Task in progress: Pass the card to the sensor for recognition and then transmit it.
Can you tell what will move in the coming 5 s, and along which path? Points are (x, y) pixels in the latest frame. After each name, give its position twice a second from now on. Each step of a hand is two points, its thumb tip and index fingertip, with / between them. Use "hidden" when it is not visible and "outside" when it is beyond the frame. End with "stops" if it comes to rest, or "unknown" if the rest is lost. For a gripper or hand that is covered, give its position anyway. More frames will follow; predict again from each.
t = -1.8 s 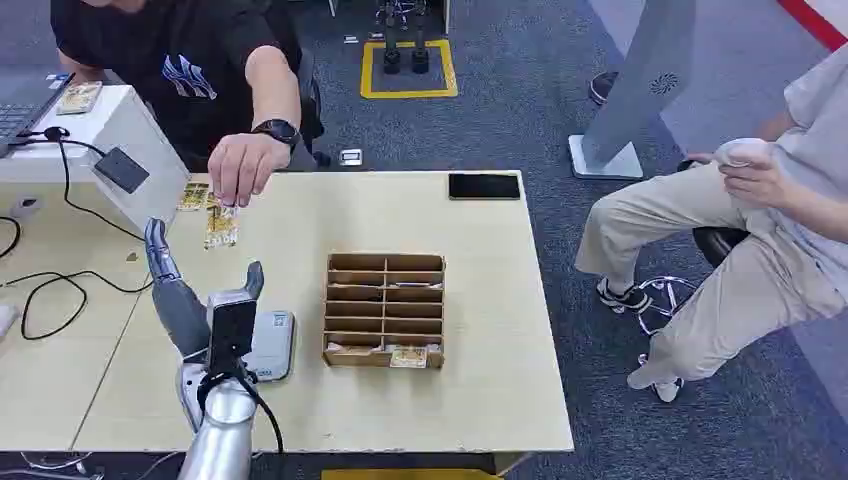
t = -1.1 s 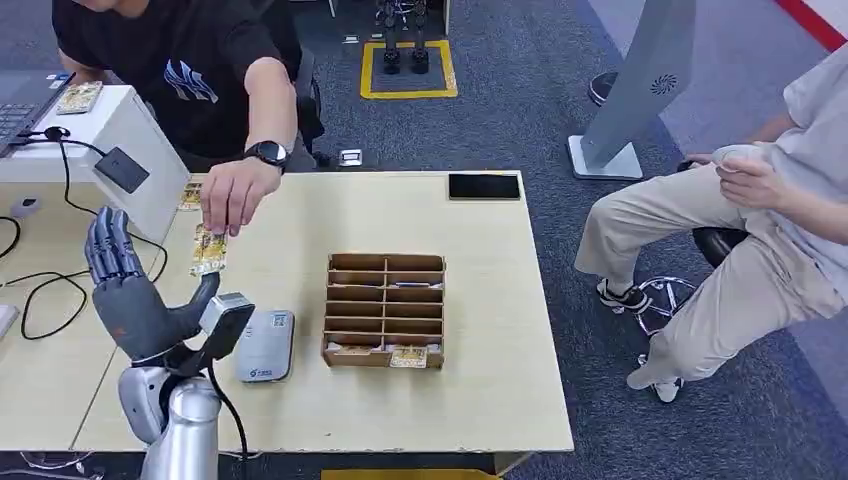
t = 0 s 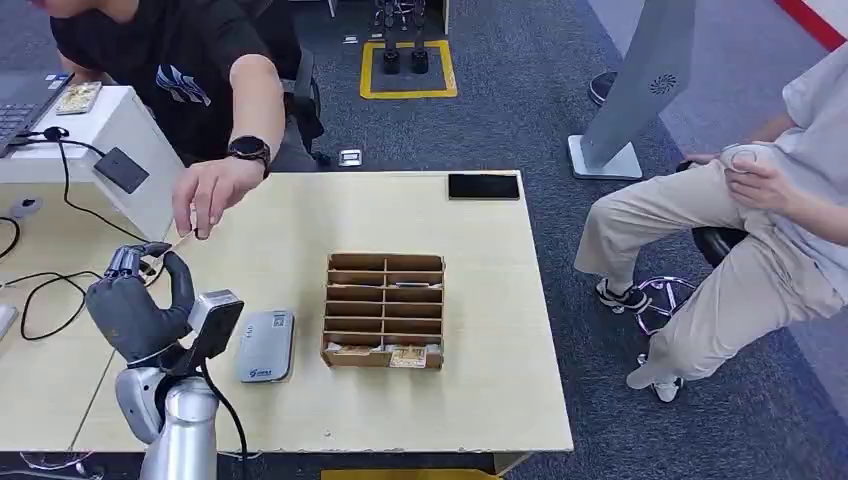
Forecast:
yellow printed card: (167, 253) (172, 249) (163, 268) (184, 303) (216, 332) hidden hidden hidden hidden hidden hidden
grey card reader: (266, 346) (266, 346) (269, 339) (269, 338) (275, 339) (286, 340) (292, 339) (298, 338) stops
robot hand: (170, 256)/(166, 247) (170, 256)/(164, 245) (159, 276)/(154, 266) (185, 307)/(181, 297) (221, 333)/(219, 322) (266, 339)/(266, 326) (293, 335)/(293, 322) (299, 331)/(302, 318) stops
human hand with watch on the right: (183, 233)/(203, 237) (252, 302)/(262, 321) (252, 308)/(270, 318) (252, 305)/(279, 316) (255, 306)/(290, 313) (261, 308)/(301, 310) (266, 309)/(307, 305) (271, 310)/(310, 299) (272, 310)/(313, 299) stops
seated bystander's hand: (735, 162)/(726, 174) (754, 195)/(743, 202) (761, 215)/(750, 223) (737, 219)/(726, 229) (714, 223)/(703, 235) (692, 221)/(682, 233) (676, 218)/(667, 230) (669, 220)/(660, 232) (666, 222)/(657, 233) stops

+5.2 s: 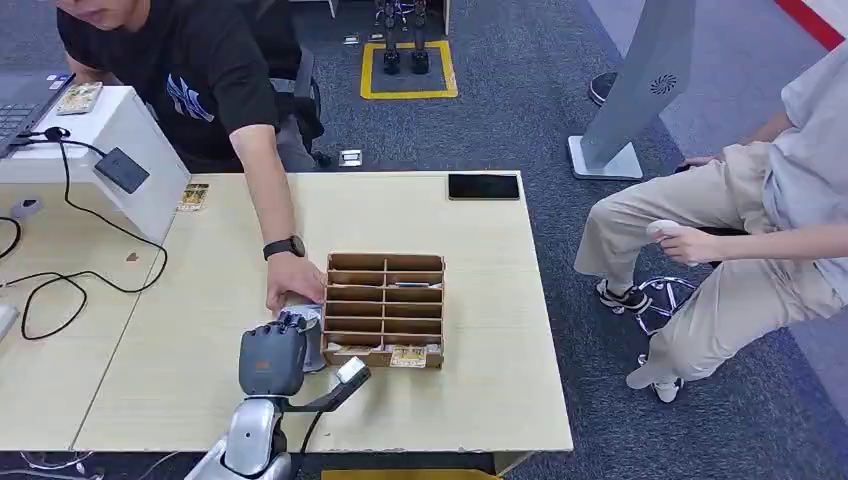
yellow printed card: hidden (303, 329) (305, 331) (302, 319) (299, 306) (298, 301) (301, 328) (276, 326) (212, 217) (193, 205) (191, 199)
robot hand: (299, 330)/(301, 318) (303, 338)/(303, 325) (307, 341)/(306, 328) (302, 329)/(300, 315) (297, 317)/(295, 302) (290, 303)/(287, 287) (275, 278)/(268, 262) (257, 246)/(248, 229) (261, 249)/(246, 230) (283, 261)/(239, 204) (275, 269)/(193, 218)
human hand with watch on the right: (272, 310)/(318, 302) (273, 312)/(317, 304) (273, 312)/(317, 304) (273, 304)/(317, 298) (273, 296)/(318, 292) (275, 287)/(315, 289) (283, 285)/(303, 302) (273, 301)/(284, 309) (230, 199)/(226, 210) (196, 185)/(199, 210) (212, 200)/(219, 217)
seated bystander's hand: (665, 228)/(656, 239) (665, 231)/(656, 241) (665, 231)/(656, 241) (677, 205)/(670, 216) (690, 179)/(683, 191) (694, 156)/(687, 169) (668, 149)/(658, 161) (668, 150)/(658, 163) (692, 145)/(683, 158) (743, 138)/(733, 151) (808, 145)/(793, 168)

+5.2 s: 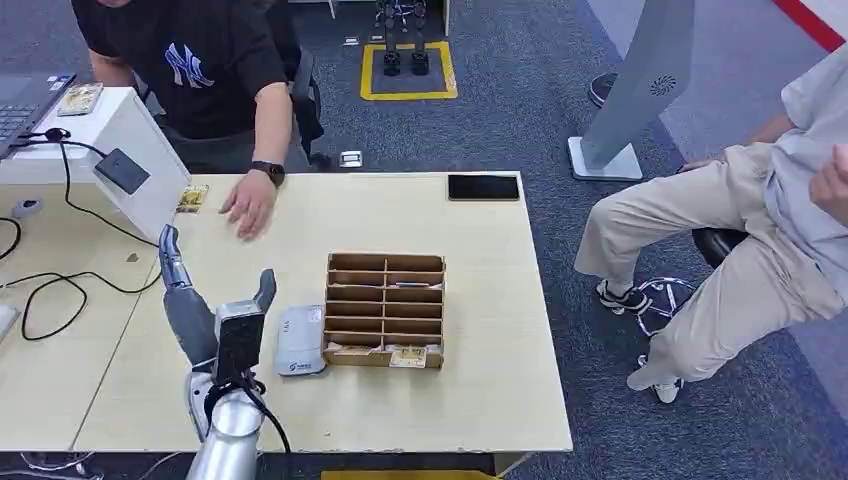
grey card reader: (301, 339) (297, 342) (280, 350) stops
robot hand: (269, 272)/(171, 228) (293, 339)/(215, 266) (327, 379)/(271, 275) (346, 391)/(299, 283) (347, 392)/(301, 284) (347, 392)/(301, 284) (348, 393)/(306, 288) (350, 396)/(330, 306) (352, 399)/(353, 325) (355, 395)/(368, 331) (360, 385)/(370, 322)
human hand with watch on the right: (223, 210)/(232, 221) (276, 288)/(290, 295) (295, 275)/(303, 277) (325, 277)/(344, 263) stops
seated bystander's hand: (836, 150)/(818, 176) (836, 137)/(817, 161) (820, 136)/(802, 161) (804, 138)/(790, 160) (777, 152)/(767, 168) (756, 164)/(747, 178) (743, 179)/(732, 191) (740, 177)/(730, 188) (738, 175)/(727, 186) (733, 170)/(722, 182) (723, 172)/(712, 185)

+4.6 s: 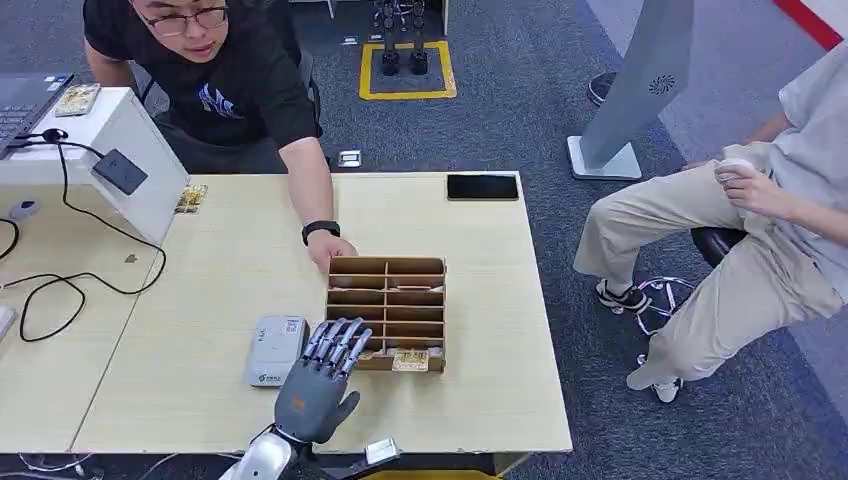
yellow printed card: (356, 355) (356, 355) (359, 355) (363, 356) (365, 356) (366, 355) hidden (375, 361) stops
robot hand: (356, 394)/(370, 330) (360, 383)/(370, 320) (366, 379)/(372, 314) (359, 376)/(369, 311) (360, 376)/(371, 314) (366, 371)/(375, 324) (373, 361)/(376, 332) (378, 361)/(381, 333) (376, 362)/(379, 335) stops
seated bystander's hand: (731, 168)/(721, 180) (721, 172)/(710, 186) (709, 179)/(698, 191) (701, 178)/(691, 188) (698, 178)/(688, 187) (699, 177)/(689, 187) (701, 176)/(690, 186) (701, 176)/(690, 185) (700, 175)/(689, 185) (702, 177)/(691, 187) (707, 182)/(696, 191)

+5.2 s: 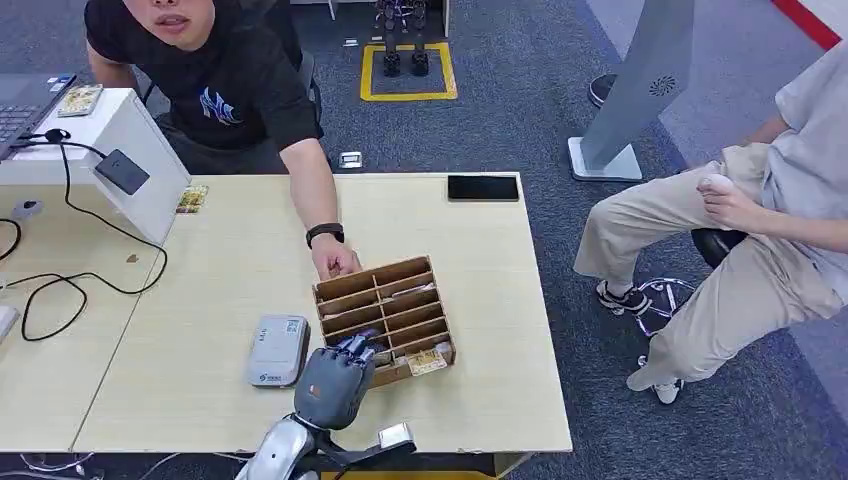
wooden card organizer: (384, 322) (379, 327) (375, 329) (377, 330) (379, 331) (372, 312) (359, 280) (353, 265) (359, 274) (371, 291) (385, 309)
yellow printed card: (371, 362) (369, 365) (368, 365) (365, 366) (362, 368) (350, 344) (333, 302) (323, 277) hidden hidden hidden
robot hand: (372, 361)/(374, 333) (368, 365)/(370, 338) (362, 366)/(364, 337) (361, 368)/(363, 331) (365, 372)/(366, 327) (363, 377)/(357, 323) (357, 383)/(339, 321) (352, 385)/(327, 319) stops
human hand with watch on the right: (326, 280)/(346, 278) (326, 283)/(342, 281) (326, 285)/(340, 283) (320, 291)/(336, 286) (311, 300)/(332, 290) (315, 278)/(336, 270) (327, 235)/(346, 235) (334, 213)/(352, 217) (334, 223)/(352, 226) (337, 240)/(355, 243) (316, 280)/(330, 288)
human hand on the left: outside outside outside outside outside outside outside (266, 127)/(272, 137) (276, 173)/(279, 186) (263, 176)/(266, 189) (219, 140)/(220, 149)

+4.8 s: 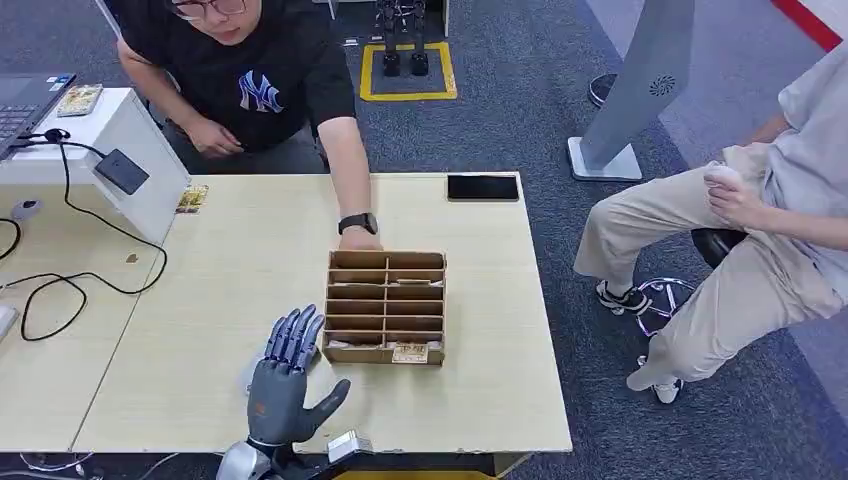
robot hand: (347, 382)/(321, 316) (348, 386)/(331, 320) (343, 374)/(343, 341) (345, 363)/(350, 350) (362, 357)/(367, 349) (364, 358)/(370, 349) (375, 366)/(376, 333) (379, 376)/(370, 326) (382, 386)/(364, 320) (380, 390)/(359, 315) (368, 385)/(355, 313)
human hand with watch on the right: (342, 256)/(360, 259) (277, 317)/(284, 333) (311, 281)/(324, 272) (324, 272)/(342, 263) (323, 272)/(343, 265) (325, 272)/(343, 264) (319, 268)/(339, 259) (323, 270)/(343, 263) (328, 273)/(346, 267) stops
human hand on the left: (235, 139)/(240, 149) (196, 141)/(190, 151) (188, 146)/(180, 155) stops
seated bystander's hand: (716, 176)/(706, 187) (712, 179)/(703, 188) (706, 172)/(696, 181) (704, 168)/(693, 177) (704, 167)/(693, 176) (708, 166)/(698, 179) (708, 167)/(698, 182) (704, 171)/(695, 183) (700, 174)/(691, 185) stops

